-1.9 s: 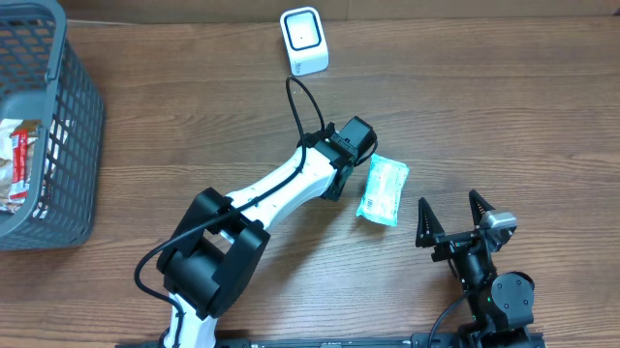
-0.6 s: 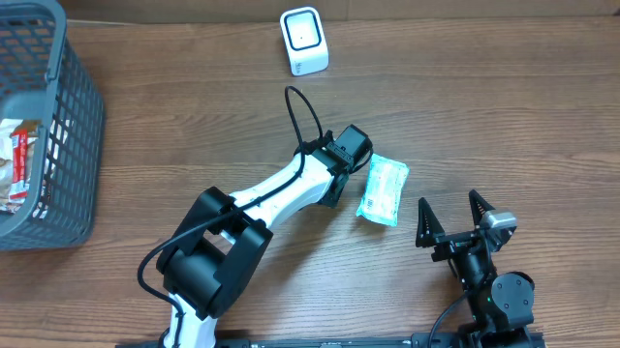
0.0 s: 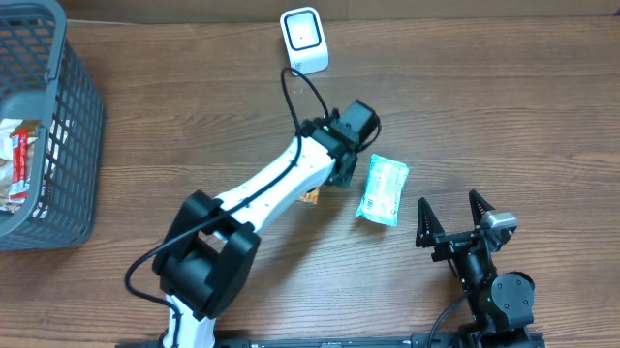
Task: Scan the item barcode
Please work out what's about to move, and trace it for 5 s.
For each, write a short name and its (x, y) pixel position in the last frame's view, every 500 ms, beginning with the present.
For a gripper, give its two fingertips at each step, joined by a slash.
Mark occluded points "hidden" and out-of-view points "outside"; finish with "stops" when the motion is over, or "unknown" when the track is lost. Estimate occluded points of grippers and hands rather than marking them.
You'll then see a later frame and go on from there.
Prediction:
teal wipes packet: (383, 190) (383, 190) (383, 190) (383, 190) (383, 190) (383, 190) (383, 190) (381, 190) (381, 190) (377, 187) (371, 184)
robot's left gripper: (323, 170)/(323, 170) (306, 167)/(329, 170) (300, 164)/(323, 165) (339, 145)/(383, 149) (359, 171)/(403, 181) (364, 178)/(406, 190) (366, 183)/(398, 192) (366, 184)/(395, 192) (373, 186)/(390, 192) (373, 185)/(390, 190) (362, 180)/(379, 184)

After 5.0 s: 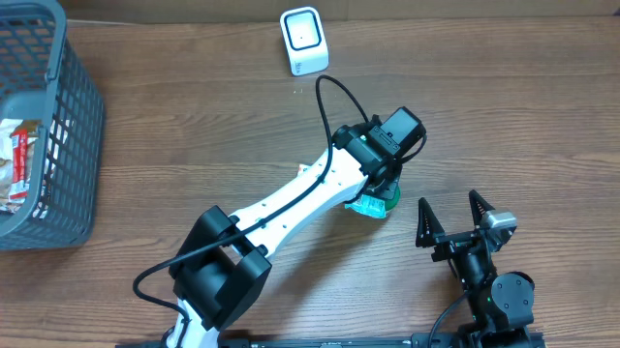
teal wipes packet: (371, 184) (356, 178) (349, 178) (347, 188) (346, 195) (347, 201) stops
robot's left gripper: (362, 180)/(379, 184) (345, 175)/(362, 178) (339, 176)/(356, 178) (336, 189)/(353, 190) (338, 192)/(354, 193) (329, 190)/(358, 191) (277, 161)/(305, 159) (269, 179)/(295, 177) (272, 189)/(298, 188) (263, 143)/(296, 142) (276, 175)/(302, 174)

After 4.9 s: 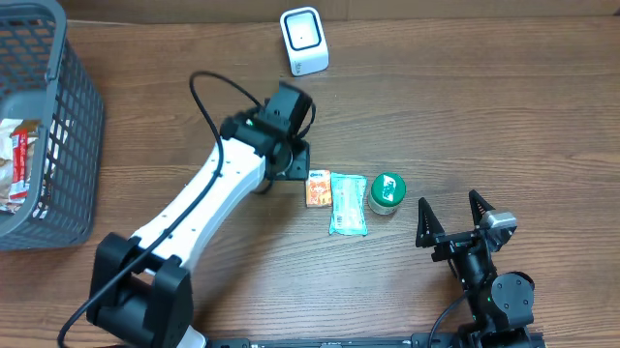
robot's left gripper: (271, 166)/(300, 166) (286, 187)/(303, 186) (296, 187)/(296, 187) (306, 180)/(306, 180) (309, 181)/(310, 181) (311, 191)/(311, 191) (310, 191)/(310, 191) (299, 190)/(299, 190) (296, 188)/(296, 188) (305, 188)/(305, 188) (302, 195)/(302, 195)

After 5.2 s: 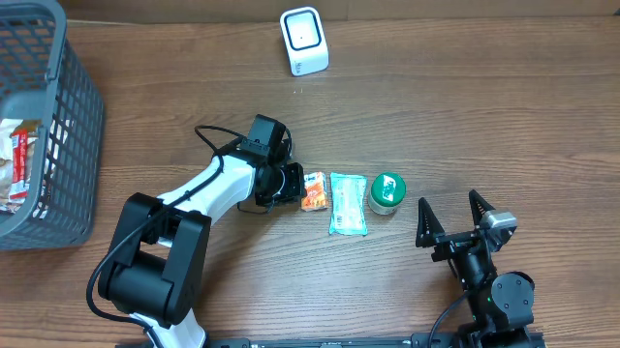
beige and brown snack pouch: (25, 166) (25, 166) (25, 166) (25, 166) (25, 166) (25, 166) (25, 166) (25, 166) (27, 163) (27, 159) (21, 145)
red and white snack bar: (18, 165) (18, 165) (18, 165) (18, 165) (18, 165) hidden hidden (18, 165) (23, 158) (26, 150) (10, 145)
robot's left gripper: (301, 195)/(301, 195) (302, 194)/(302, 194) (307, 190)/(307, 190) (296, 180)/(304, 178) (196, 77)/(248, 66) outside outside outside/(29, 133) (23, 170)/(67, 155) (45, 160)/(45, 160) (21, 140)/(21, 140)

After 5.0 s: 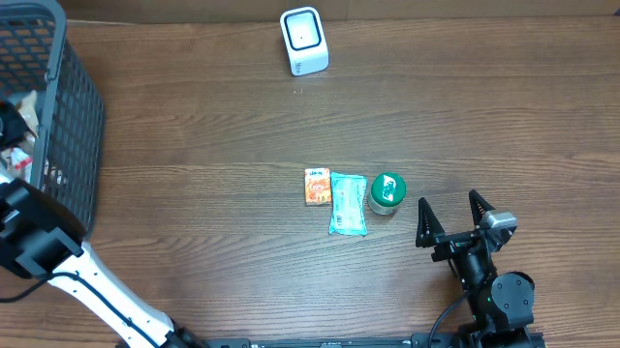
beige and brown snack pouch: (21, 145) (45, 159) (45, 160) (41, 157) (32, 156) (19, 157) hidden hidden hidden (223, 174) (246, 196)
red and white snack bar: (10, 145) (1, 142) (31, 157) hidden hidden hidden hidden hidden hidden hidden hidden
robot's left gripper: (21, 140)/(21, 140) outside (26, 173)/(54, 152) (37, 195)/(76, 168) (47, 183)/(49, 182) (47, 183)/(49, 182) (8, 153)/(11, 152) outside (129, 126)/(132, 125) (224, 193)/(227, 192) (244, 215)/(247, 215)

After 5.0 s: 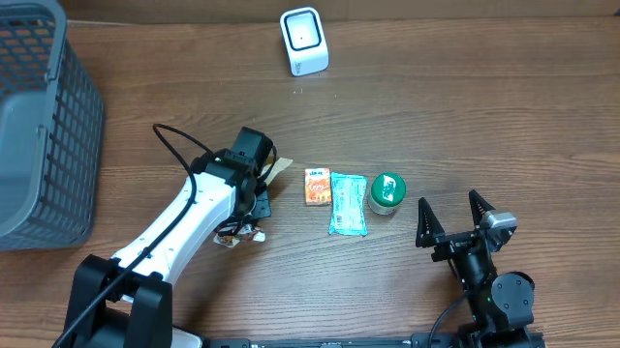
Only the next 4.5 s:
beige and brown snack pouch: (246, 196) (250, 204) (250, 204) (250, 205) (249, 205) (251, 206) stops
red and white snack bar: hidden hidden hidden (217, 190) (219, 197) (219, 196) (218, 195) (216, 195) (207, 188) (204, 195)
robot's left gripper: (244, 215)/(247, 215) (225, 224)/(264, 216) (225, 198)/(269, 188) (208, 194)/(225, 183) (211, 211)/(218, 204) (213, 208)/(217, 204) (208, 192)/(216, 185) (216, 198)/(217, 196) (209, 188)/(209, 188) (200, 196)/(200, 196)

